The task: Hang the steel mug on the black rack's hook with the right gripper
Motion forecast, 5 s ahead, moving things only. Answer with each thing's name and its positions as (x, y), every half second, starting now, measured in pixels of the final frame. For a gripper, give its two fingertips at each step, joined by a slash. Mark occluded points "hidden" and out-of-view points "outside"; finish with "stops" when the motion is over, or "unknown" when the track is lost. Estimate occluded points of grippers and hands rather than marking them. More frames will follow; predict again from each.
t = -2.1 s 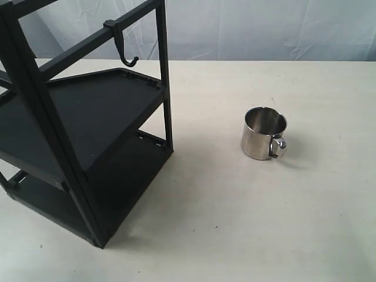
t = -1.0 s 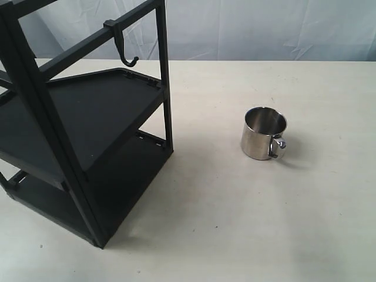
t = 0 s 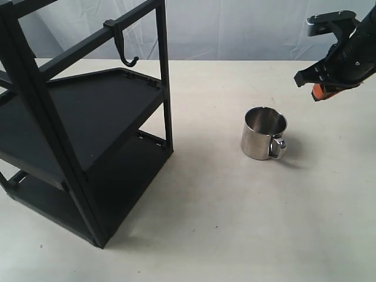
steel mug: (264, 133) (264, 133) (264, 133) (264, 133) (264, 133) (264, 133) (258, 130) (240, 125) (227, 106) (220, 62) (205, 37)
robot's right gripper: (316, 96)/(322, 94) (300, 96)/(304, 96) (331, 82)/(334, 82) (287, 94)/(305, 88) (270, 120)/(286, 111) (260, 116)/(272, 102) (260, 121)/(263, 113) (246, 117)/(247, 116) (237, 95)/(238, 95) (236, 45)/(237, 45) (235, 46)/(237, 47)

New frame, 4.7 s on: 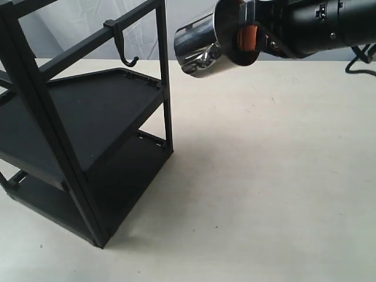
steel mug: (216, 40) (198, 35) (176, 32) (174, 42) (172, 51) (166, 58) (160, 65) (151, 72) (144, 78) stops
black rack with hook: (82, 123) (82, 123) (82, 123) (82, 123) (82, 123) (79, 123) (76, 123) (72, 124) (69, 125) stops
robot's right gripper: (236, 40)/(237, 41) (223, 38)/(225, 39) (205, 33)/(207, 34) (200, 56)/(203, 57) (193, 69)/(195, 70) (180, 84)/(184, 86) (172, 94)/(176, 96) (163, 102)/(169, 105) (157, 110)/(162, 113) (155, 113)/(160, 115) (155, 113)/(160, 115)

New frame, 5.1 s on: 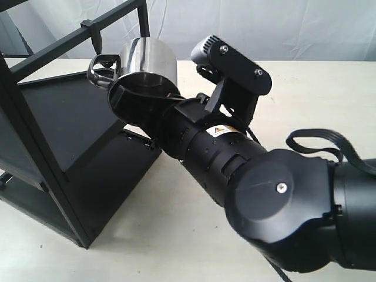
steel mug: (142, 79) (141, 88) (140, 96) (129, 101) (123, 100) (122, 99) (123, 99) (123, 98) (122, 98) (121, 101) (120, 104)
robot's right gripper: (154, 113)/(160, 115) (124, 143)/(152, 149) (187, 93)/(187, 93) (282, 42)/(282, 42) (341, 25)/(341, 25) (348, 9)/(348, 9) outside outside outside outside outside

